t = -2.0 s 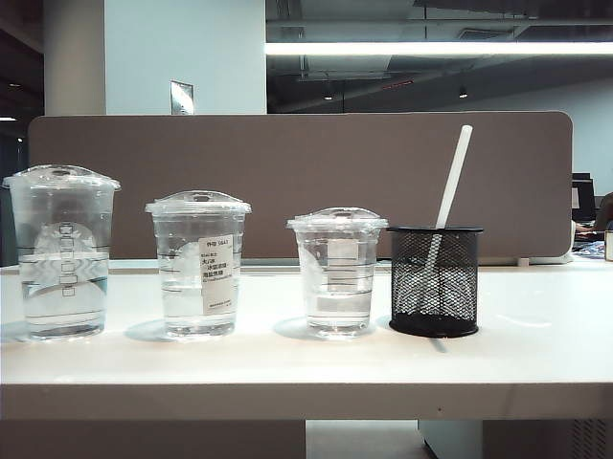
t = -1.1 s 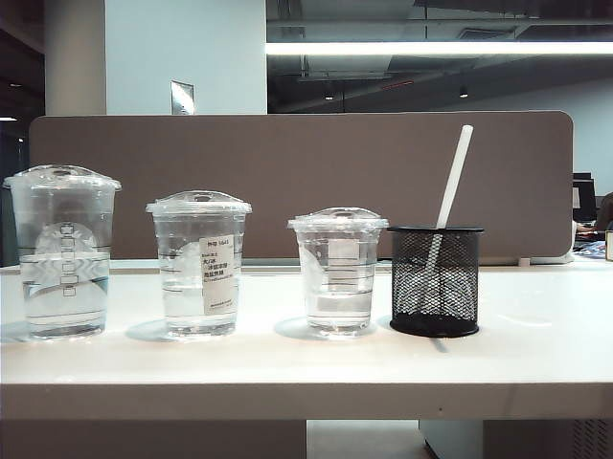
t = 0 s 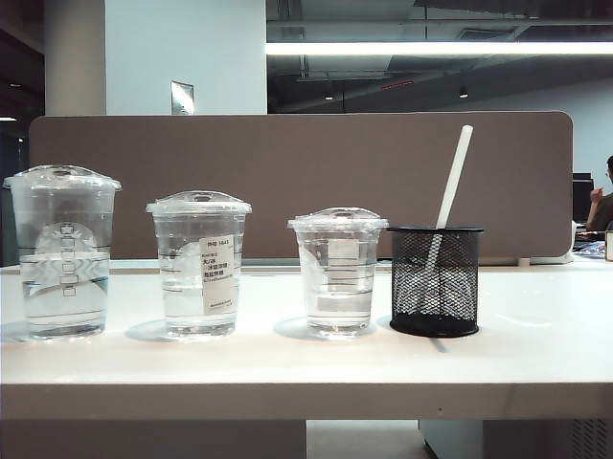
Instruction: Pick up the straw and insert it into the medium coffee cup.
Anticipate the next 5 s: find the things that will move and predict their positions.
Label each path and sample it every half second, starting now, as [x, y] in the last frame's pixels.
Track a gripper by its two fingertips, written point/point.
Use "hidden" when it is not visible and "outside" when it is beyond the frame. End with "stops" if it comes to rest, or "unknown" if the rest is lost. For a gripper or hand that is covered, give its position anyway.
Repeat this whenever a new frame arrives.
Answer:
robot's right gripper: outside outside outside outside outside outside outside outside [540, 238]/[561, 246] [480, 218]/[520, 225] [441, 192]/[478, 199]

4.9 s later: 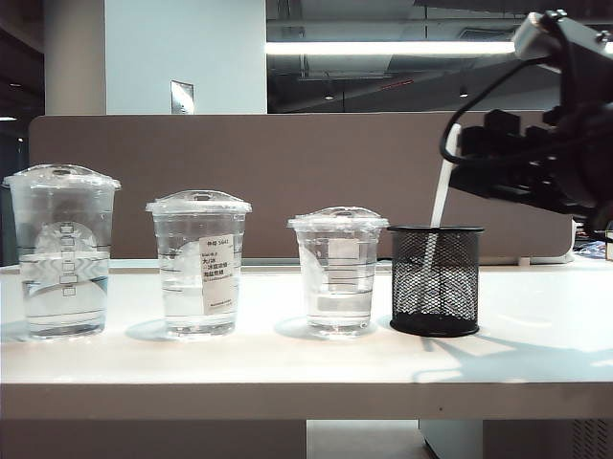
white straw: [436, 223] [433, 223] [430, 221] [428, 213] [426, 172] [386, 68] [319, 4] [265, 62] [232, 91] [220, 88] [224, 50]
black mesh pen holder: [435, 281] [435, 281] [435, 281] [416, 280] [403, 280] stops
small clear lidded cup: [337, 272] [337, 272] [337, 272] [332, 270] [314, 272] stops
robot's right gripper: [448, 187]/[486, 194] [440, 220]/[478, 226] [431, 200]/[467, 207] [415, 206]/[432, 209] [417, 175]/[425, 176] [388, 53]/[395, 54] outside [249, 36]/[255, 40] [239, 42]/[245, 47] [231, 78]/[238, 81] [234, 14]/[240, 18]

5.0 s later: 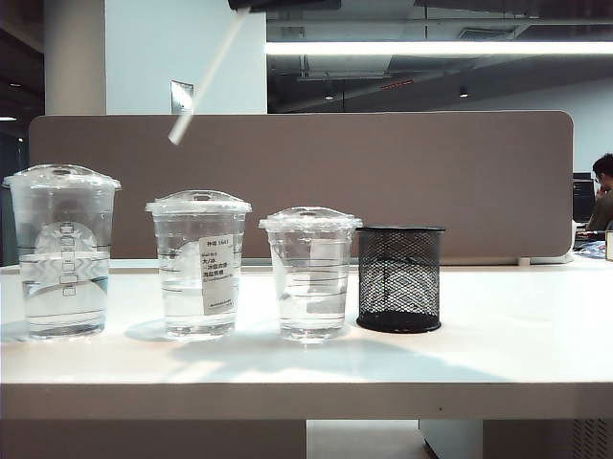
white straw: [224, 48] [240, 81] [244, 97] [230, 138] [202, 215] stops
robot's right gripper: [235, 18]/[242, 22] [249, 48]/[255, 51] [252, 58]/[258, 62] [246, 84]/[252, 87] [214, 65]/[257, 75] outside outside outside outside outside outside

